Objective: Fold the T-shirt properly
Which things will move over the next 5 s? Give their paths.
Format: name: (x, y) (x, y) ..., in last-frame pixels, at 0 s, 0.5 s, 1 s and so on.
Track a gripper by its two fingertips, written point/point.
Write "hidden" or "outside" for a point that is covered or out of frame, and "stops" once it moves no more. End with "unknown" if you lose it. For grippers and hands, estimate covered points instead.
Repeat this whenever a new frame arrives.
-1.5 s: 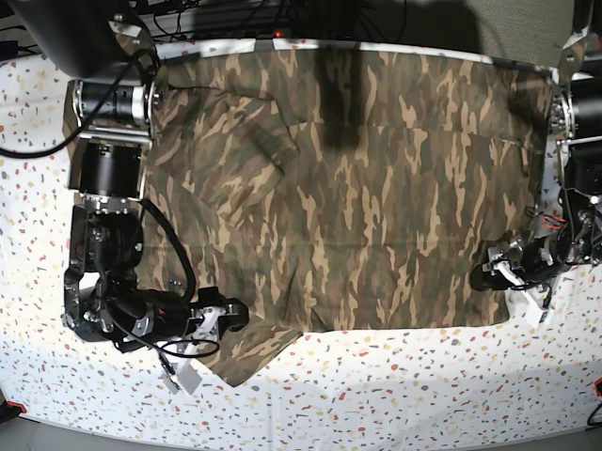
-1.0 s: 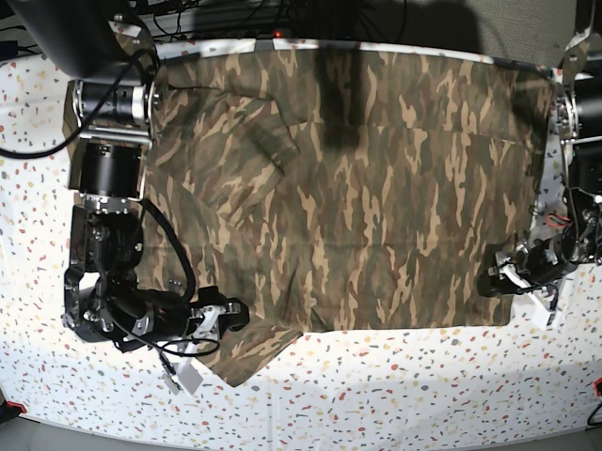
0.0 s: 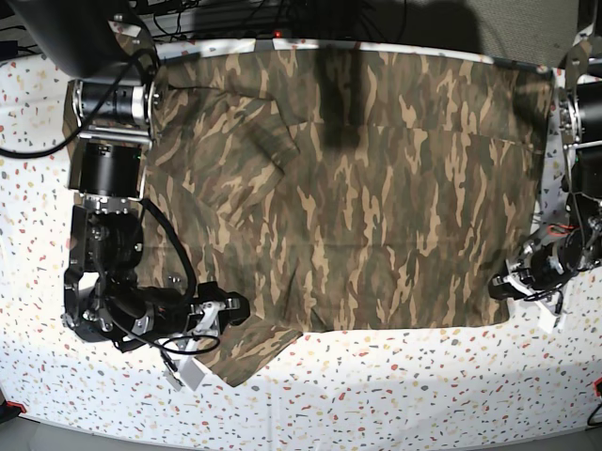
robot's left gripper: (502, 289)/(491, 291) (499, 291)/(495, 292) (503, 284)/(497, 284) (500, 285)/(499, 285) (498, 287)/(497, 287) (498, 291)/(497, 291) (498, 292)/(496, 292) (498, 292)/(496, 292) (498, 292)/(496, 292) (497, 291)/(496, 291) (497, 305)/(496, 305)
robot's right gripper: (243, 323)/(228, 328) (243, 323)/(228, 329) (243, 323)/(228, 329) (234, 328)/(216, 334) (188, 321)/(162, 325) (129, 290)/(106, 288) (132, 290)/(110, 286) (135, 294)/(114, 291) (131, 282)/(129, 282) (136, 295)/(134, 295) (141, 287)/(139, 288)

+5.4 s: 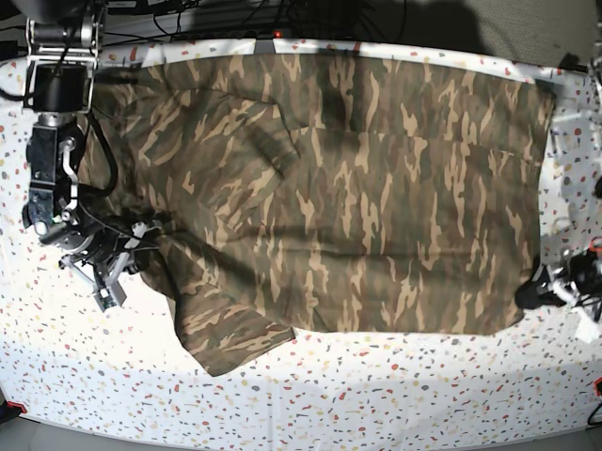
camouflage T-shirt: (311, 195) (307, 182) (305, 167) (305, 163) (304, 163) (304, 163) (304, 163) (304, 164) (301, 170) stops
robot's left gripper: (518, 302)/(517, 302) (527, 253)/(526, 253) (540, 204)/(539, 204) (541, 196)/(531, 194) (537, 232)/(522, 230) (514, 222)/(498, 220) (512, 220)/(497, 218) (519, 227)/(503, 225) (535, 234)/(516, 230) (520, 221)/(505, 218) (520, 226)/(520, 226)
robot's right gripper: (150, 276)/(148, 277) (149, 267)/(147, 268) (135, 228)/(133, 229) (142, 199)/(118, 214) (133, 310)/(107, 314) (177, 331)/(156, 330) (224, 297)/(207, 301) (215, 319)/(215, 319) (222, 346)/(222, 346) stops

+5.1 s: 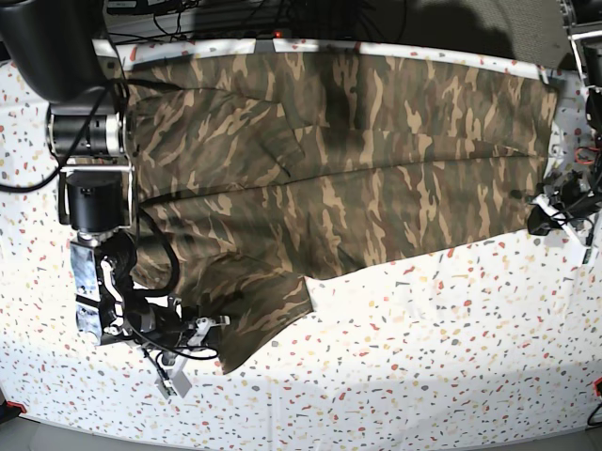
camouflage T-shirt: (301, 172) (301, 172) (304, 169) (306, 161) (306, 152) (307, 144) (308, 137) stops
robot's left gripper: (529, 228)/(529, 228) (523, 214)/(513, 212) (534, 231)/(534, 231) (518, 228)/(518, 228) (508, 164)/(508, 164) (544, 133)/(544, 132) (533, 107)/(532, 107) (533, 105)/(527, 101) (539, 142)/(526, 135) (565, 211)/(548, 203) (513, 185)/(497, 177)
robot's right gripper: (224, 348)/(223, 348) (228, 345)/(227, 345) (214, 346)/(214, 346) (197, 278)/(196, 278) (147, 217)/(146, 217) (148, 146)/(147, 146) (150, 107)/(150, 107) (139, 100)/(134, 103) (137, 141)/(119, 153) (131, 211)/(112, 223) (172, 184)/(154, 198)

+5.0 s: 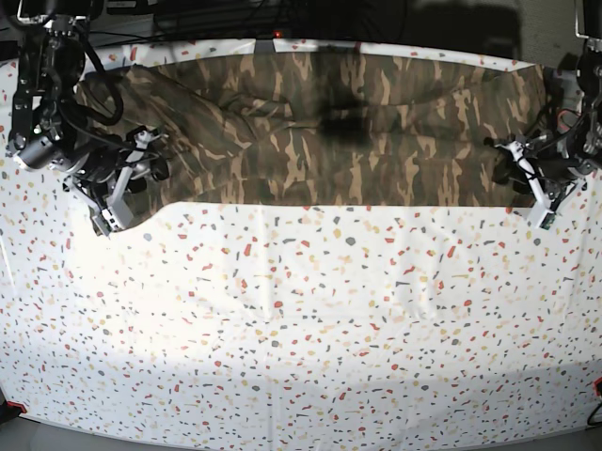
camouflage T-shirt: (309, 135) (309, 135) (310, 139) (315, 153) (316, 154) (316, 143) (316, 134) (318, 134) (318, 134) (316, 139) (315, 144)
robot's left gripper: (513, 185)/(497, 177) (508, 173)/(492, 167) (507, 176)/(490, 171) (501, 197)/(484, 194) (500, 201)/(484, 198) (500, 139)/(484, 132) (507, 150)/(489, 143) (524, 211)/(506, 204) (528, 134)/(509, 128) (487, 111)/(468, 108) (471, 150)/(457, 149)
robot's right gripper: (172, 184)/(154, 198) (168, 185)/(150, 196) (163, 169)/(145, 176) (179, 203)/(161, 207) (187, 215)/(170, 218) (190, 211)/(173, 217) stops

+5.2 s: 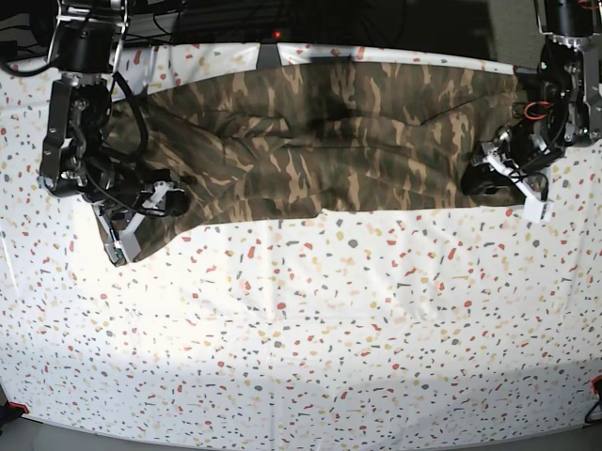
camouflage T-shirt: (315, 147) (315, 151) (318, 157) (324, 148) (325, 143) (326, 143) (329, 152) (333, 163) (335, 173) (337, 182) (337, 182)
robot's left gripper: (470, 157)/(456, 156) (466, 170)/(453, 170) (469, 186)/(455, 185) (513, 164)/(496, 159) (515, 177)/(497, 170) (532, 148)/(504, 136) (515, 144)/(512, 142) (516, 165)/(513, 164) (507, 200)/(504, 200) (509, 213)/(506, 212) (522, 229)/(502, 223)
robot's right gripper: (192, 217)/(174, 223) (191, 227)/(174, 231) (193, 241)/(176, 244) (194, 243)/(178, 247) (194, 242)/(177, 246) (198, 245)/(181, 248) (198, 244)/(182, 247) (198, 246)/(182, 249) (195, 262)/(179, 265) (189, 282)/(172, 285) (189, 281)/(172, 284)

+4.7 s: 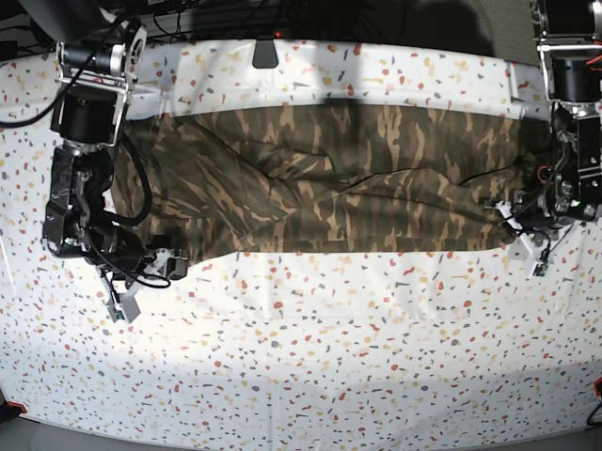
camouflage T-shirt: (337, 182) (337, 182) (337, 182) (337, 182) (337, 182) (337, 183) (336, 184) (326, 184) (308, 184) (288, 184) (268, 184)
robot's left gripper: (512, 214)/(504, 212) (536, 259)/(515, 252) (600, 272)/(579, 265) (580, 199)/(564, 197) (562, 192)/(549, 192) (545, 185)/(536, 185) (534, 196)/(533, 196) (508, 201)/(507, 201) (447, 217)/(446, 217) (370, 196)/(370, 195) (304, 201)/(303, 201)
robot's right gripper: (189, 282)/(172, 285) (189, 281)/(172, 284) (207, 292)/(192, 295) (213, 246)/(195, 256) (211, 227)/(191, 238) (211, 226)/(192, 238) (211, 226)/(192, 238) (213, 231)/(194, 242) (223, 231)/(204, 242) (223, 234)/(203, 245) (221, 252)/(201, 263)

